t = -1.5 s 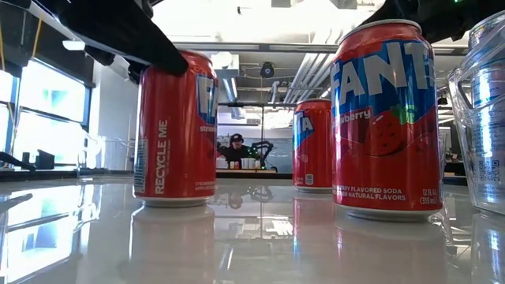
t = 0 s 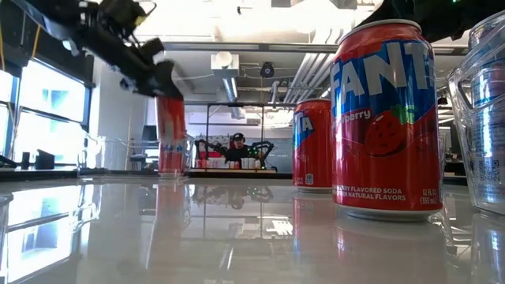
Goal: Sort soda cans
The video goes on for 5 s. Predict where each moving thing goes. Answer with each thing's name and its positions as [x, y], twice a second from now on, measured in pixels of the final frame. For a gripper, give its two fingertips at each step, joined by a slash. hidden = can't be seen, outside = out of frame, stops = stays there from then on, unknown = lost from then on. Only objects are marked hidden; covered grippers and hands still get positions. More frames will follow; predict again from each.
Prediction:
red Fanta can: [170, 118] [171, 130] [172, 142] [173, 151] stops
red Fanta can: [317, 146] [317, 146] [317, 146] [316, 146] [308, 146] [300, 145] [293, 146] [290, 146] [291, 146] [294, 147] [290, 148]
robot's left gripper: [168, 101]/[180, 100] [170, 132]/[183, 133] [173, 130]/[190, 129] [185, 86]/[199, 78] [232, 65]/[235, 49] [282, 117]/[298, 117] [228, 115]/[244, 124] [274, 95]/[297, 85] [272, 110]/[298, 124] [276, 111]/[301, 123] [264, 124]/[284, 143]
robot's right gripper: [344, 39]/[349, 63] [344, 38]/[349, 63] [344, 38]/[349, 63] [347, 61]/[347, 83] [338, 111]/[340, 127] [331, 103]/[326, 127] [339, 84]/[330, 114] [336, 114]/[337, 127] [356, 82]/[354, 98] [349, 81]/[352, 94] [313, 134]/[320, 136]

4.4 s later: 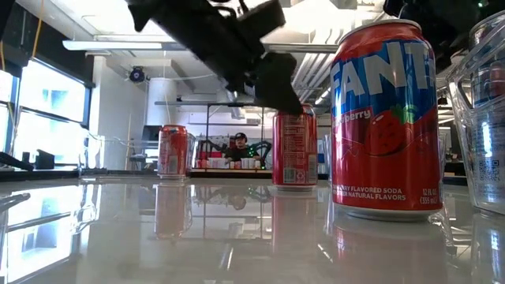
red Fanta can: [295, 147] [290, 148] [283, 149] [282, 149] [281, 149] [250, 134] [200, 111] [149, 88] [148, 123] [151, 143] [129, 155]
robot's left gripper: [275, 102]/[300, 114] [266, 123]/[288, 141] [242, 118]/[257, 143] [256, 112]/[282, 111] [273, 120]/[303, 120] [277, 129]/[302, 129] [235, 69]/[252, 72] [150, 70]/[167, 72] [148, 112]/[165, 115] [150, 128]/[170, 132] [150, 128]/[170, 132]
robot's right gripper: [354, 80]/[355, 95] [319, 130]/[326, 132] [303, 129]/[303, 140] [340, 117]/[340, 127] [345, 93]/[347, 105] [345, 92]/[347, 104] [345, 92]/[347, 105] [339, 92]/[344, 103] [335, 94]/[341, 106] stops

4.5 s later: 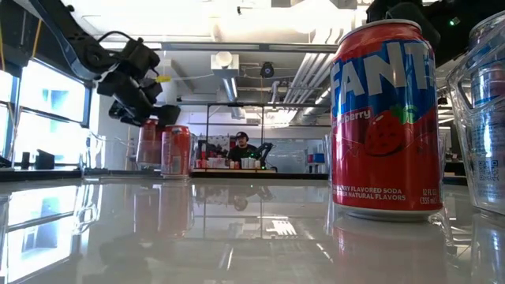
red Fanta can: [151, 143] [129, 155] [116, 163] [117, 163] [118, 163] [121, 163] [124, 162] [127, 161] [130, 162] stops
robot's left gripper: [150, 128]/[170, 132] [150, 128]/[170, 132] [139, 98]/[156, 107] [117, 136]/[132, 141] [105, 158]/[119, 164] [108, 157]/[118, 163] [129, 121]/[138, 125] [131, 121]/[137, 124] [130, 138]/[131, 139] [133, 155]/[132, 155] [134, 163]/[131, 165]

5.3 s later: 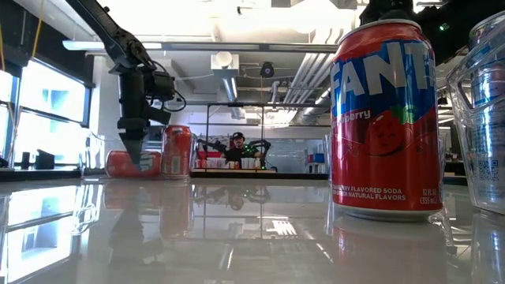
red Fanta can: [134, 163] [134, 163] [131, 163] [129, 163] [126, 163] [128, 149] [157, 96] [182, 58] [186, 78] [180, 132] [166, 137]
robot's left gripper: [133, 162]/[132, 166] [126, 161]/[128, 166] [119, 166]/[124, 170] [116, 168]/[122, 173] [116, 170]/[121, 174] [120, 151]/[127, 155] [154, 85]/[166, 84] [188, 74]/[190, 61] [201, 96]/[203, 87] [191, 156]/[187, 152] [185, 155]/[180, 154]
robot's right gripper: [330, 98]/[337, 109] [330, 98]/[337, 109] [331, 98]/[336, 108] [331, 98]/[336, 109] [330, 98]/[337, 109] [330, 98]/[337, 109] [327, 93]/[334, 105] [312, 63]/[319, 83] [261, 0]/[262, 32] [220, 32]/[227, 59] [171, 53]/[180, 84]

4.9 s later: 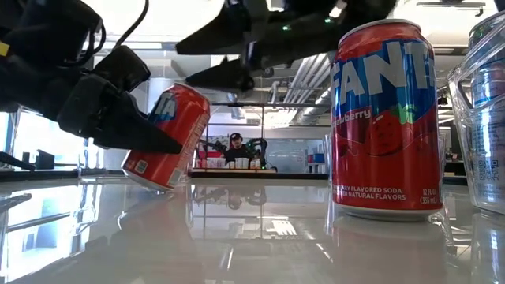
red Fanta can: [166, 137] [166, 138] [177, 137] [187, 135] [195, 135] [193, 139] [191, 142] stops
robot's left gripper: [185, 156]/[180, 153] [185, 155]/[180, 154] [185, 153]/[181, 152] [175, 179]/[163, 183] [153, 161]/[149, 167] [161, 135]/[160, 133] [173, 114]/[176, 107] [176, 123]/[182, 114] [166, 124]/[173, 120] [146, 101]/[155, 95] [189, 86]/[196, 59]
robot's right gripper: [177, 49]/[186, 81] [173, 81]/[183, 101] [169, 108]/[179, 123] [177, 105]/[186, 118] [190, 112]/[199, 121] [179, 105]/[191, 117] [188, 60]/[200, 75] [208, 133]/[225, 140] [212, 141]/[228, 149] [227, 136]/[237, 147] [290, 122]/[300, 119]

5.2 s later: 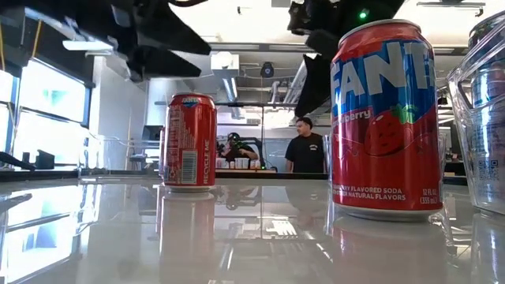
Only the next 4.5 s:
red Fanta can: [190, 143] [188, 143] [187, 143] [182, 143] [179, 144] [178, 128] [169, 77] [143, 105] [147, 144] [148, 152]
robot's left gripper: [201, 74]/[211, 54] [195, 94]/[218, 86] [185, 110]/[209, 101] [189, 92]/[208, 82] [171, 132]/[191, 128] [175, 122]/[192, 118] [162, 61]/[178, 56] [136, 104]/[153, 105] [142, 140]/[159, 140] [141, 143]/[162, 145]
robot's right gripper: [298, 116]/[307, 111] [302, 110]/[311, 103] [304, 106]/[312, 97] [303, 106]/[313, 98] [302, 106]/[312, 97] [307, 106]/[315, 97] [320, 104]/[328, 92] stops

